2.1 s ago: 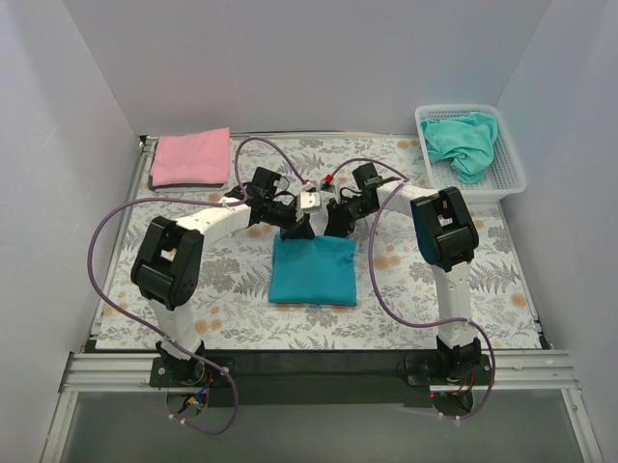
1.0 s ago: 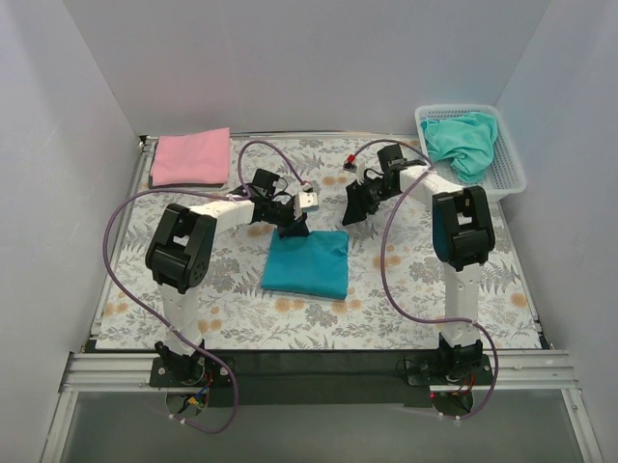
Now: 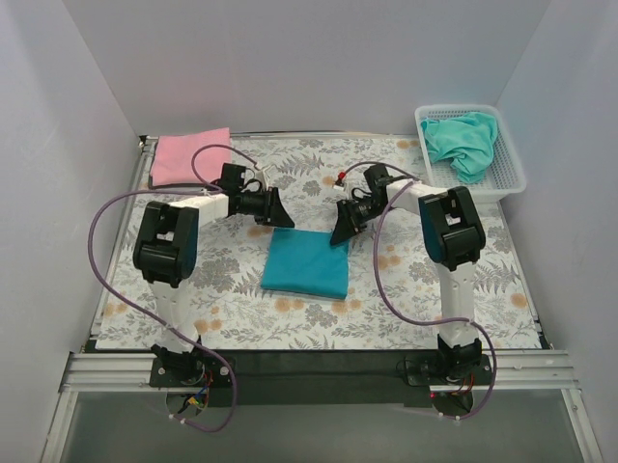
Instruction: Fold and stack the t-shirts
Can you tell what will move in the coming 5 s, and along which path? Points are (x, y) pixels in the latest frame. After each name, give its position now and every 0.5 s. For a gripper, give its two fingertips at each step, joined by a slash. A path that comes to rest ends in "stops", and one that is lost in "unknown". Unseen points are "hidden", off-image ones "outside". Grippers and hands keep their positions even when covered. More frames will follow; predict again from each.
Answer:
folded dark teal t-shirt: (306, 263) (314, 246) (315, 243) (318, 244) (321, 245) (321, 245) (321, 245) (322, 244) (323, 243) (327, 239) (321, 236)
robot's left gripper: (291, 225)/(295, 225) (285, 205)/(289, 203) (307, 238)/(311, 235) (294, 258)/(298, 252) (245, 211)/(252, 205) (215, 225)/(224, 214) (216, 235)/(225, 223) (216, 236)/(225, 225) (219, 238)/(228, 227) (262, 252)/(272, 241) (293, 246)/(302, 231)
robot's right gripper: (330, 242)/(333, 241) (334, 213)/(340, 209) (324, 248)/(328, 244) (333, 263)/(338, 263) (323, 223)/(333, 216) (278, 238)/(289, 226) (279, 243)/(290, 232) (276, 247)/(286, 236) (285, 239)/(287, 238) (291, 230)/(292, 229) (285, 221)/(286, 221)

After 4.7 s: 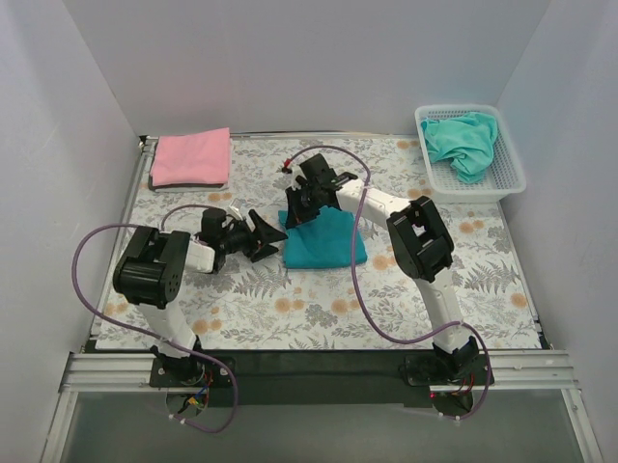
folded dark teal t-shirt: (323, 238) (319, 233) (317, 226) (288, 197) (268, 176) (258, 165) (249, 154) (236, 144) (219, 143) (202, 146) (197, 150)
robot's left gripper: (278, 249)/(287, 236) (297, 242)/(305, 229) (298, 226)/(300, 223) (256, 191)/(260, 190) (244, 164)/(250, 164) (227, 142)/(232, 142) (228, 139)/(233, 139) (224, 131)/(229, 132) (203, 127)/(208, 127) (179, 138)/(183, 137) (175, 154)/(180, 153)
robot's right gripper: (287, 226)/(288, 226) (287, 218)/(288, 218) (288, 209)/(295, 209) (323, 172)/(350, 170) (331, 178)/(358, 173) (330, 180)/(357, 174) (330, 181)/(356, 175) (329, 182)/(355, 176) (327, 185)/(353, 179) stops

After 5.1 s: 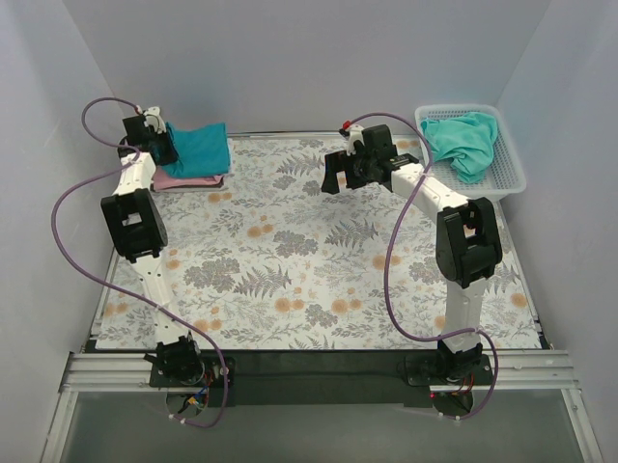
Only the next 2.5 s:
robot's left gripper: (173, 156)/(178, 155) (162, 150)/(172, 149) (142, 147)/(155, 145) (193, 163)/(221, 162) (243, 192)/(268, 195) (236, 218)/(263, 217)
robot's right gripper: (323, 188)/(349, 180) (323, 189)/(348, 180) (324, 192)/(349, 183) (333, 197)/(358, 182) (369, 216)/(396, 201) (395, 224)/(426, 210)

